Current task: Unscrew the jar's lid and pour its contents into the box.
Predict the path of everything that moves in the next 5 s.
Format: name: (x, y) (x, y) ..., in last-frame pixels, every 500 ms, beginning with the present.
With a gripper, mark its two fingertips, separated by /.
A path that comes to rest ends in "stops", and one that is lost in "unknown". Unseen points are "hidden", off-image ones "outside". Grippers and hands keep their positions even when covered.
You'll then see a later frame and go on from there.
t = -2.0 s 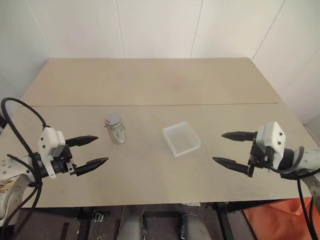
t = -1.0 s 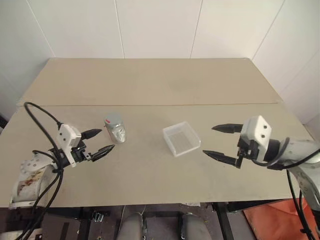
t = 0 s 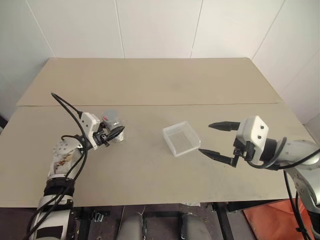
silver jar: (114, 127) (117, 125) (142, 124) (142, 125) (142, 125) (141, 131) (137, 132) (138, 127) (142, 127) (130, 128) (139, 125)
grey lid with red mark: (110, 116) (112, 112) (138, 110) (139, 112) (139, 112) (138, 117) (134, 119) (136, 114) (139, 114) (127, 116) (137, 112)
left gripper: (111, 121)/(125, 127) (115, 118)/(128, 127) (141, 115)/(150, 130) (141, 116)/(150, 131) (141, 116)/(150, 131) (142, 122)/(151, 138) (139, 123)/(147, 138) (138, 117)/(146, 133) (141, 116)/(150, 133) (130, 119)/(141, 134) (139, 115)/(148, 131)
right gripper: (208, 126)/(198, 149) (181, 111)/(172, 138) (147, 102)/(135, 126) (142, 99)/(130, 119) (135, 104)/(128, 119) (129, 106)/(132, 129) (136, 104)/(140, 129) (142, 100)/(132, 124) (135, 98)/(119, 116) (172, 89)/(158, 105) (147, 97)/(136, 120)

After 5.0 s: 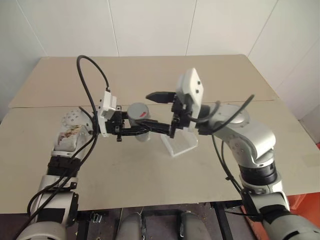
silver jar: (140, 125) (140, 125) (135, 125) (137, 126) (141, 126) (141, 125) (140, 125) (141, 125) (141, 125) (141, 126) (148, 121)
grey lid with red mark: (138, 112) (138, 112) (133, 112) (135, 113) (139, 114) (139, 113) (138, 113) (139, 113) (139, 113) (161, 107) (192, 109)
left gripper: (139, 115)/(149, 130) (140, 116)/(149, 131) (136, 116)/(146, 131) (138, 116)/(147, 131) (141, 117)/(150, 132) (141, 116)/(151, 131) (141, 116)/(151, 131) (141, 116)/(150, 131) (141, 116)/(151, 131) (141, 118)/(151, 132) (150, 115)/(159, 125)
right gripper: (146, 97)/(134, 121) (143, 95)/(130, 117) (163, 91)/(150, 109) (157, 95)/(145, 116) (143, 100)/(131, 124) (143, 99)/(132, 121) (159, 101)/(147, 121) (144, 104)/(133, 128) (140, 103)/(128, 122) (159, 100)/(151, 113) (188, 100)/(180, 111)

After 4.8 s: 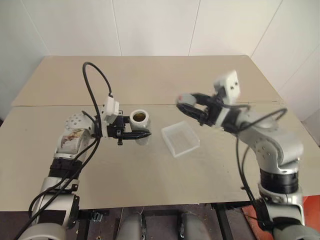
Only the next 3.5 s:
silver jar: (141, 127) (156, 114) (171, 100) (184, 99) (168, 90) (135, 113) (131, 127) (128, 127)
grey lid with red mark: (186, 101) (200, 119) (214, 137) (219, 144) (216, 141) stops
cluster of brown pellets: hidden hidden hidden (183, 131) (178, 140) (176, 143) stops
left gripper: (142, 119)/(152, 134) (158, 109)/(167, 116) (174, 99)/(182, 98) (189, 101)/(196, 99) (167, 89)/(177, 83) (132, 108)/(144, 110) (127, 123)/(142, 128) (108, 133)/(125, 148)
right gripper: (184, 95)/(177, 104) (194, 107)/(184, 117) (203, 118)/(192, 130) (208, 121)/(196, 134) (211, 123)/(198, 137) (210, 122)/(198, 139) (209, 122)/(197, 140) (219, 128)/(207, 145)

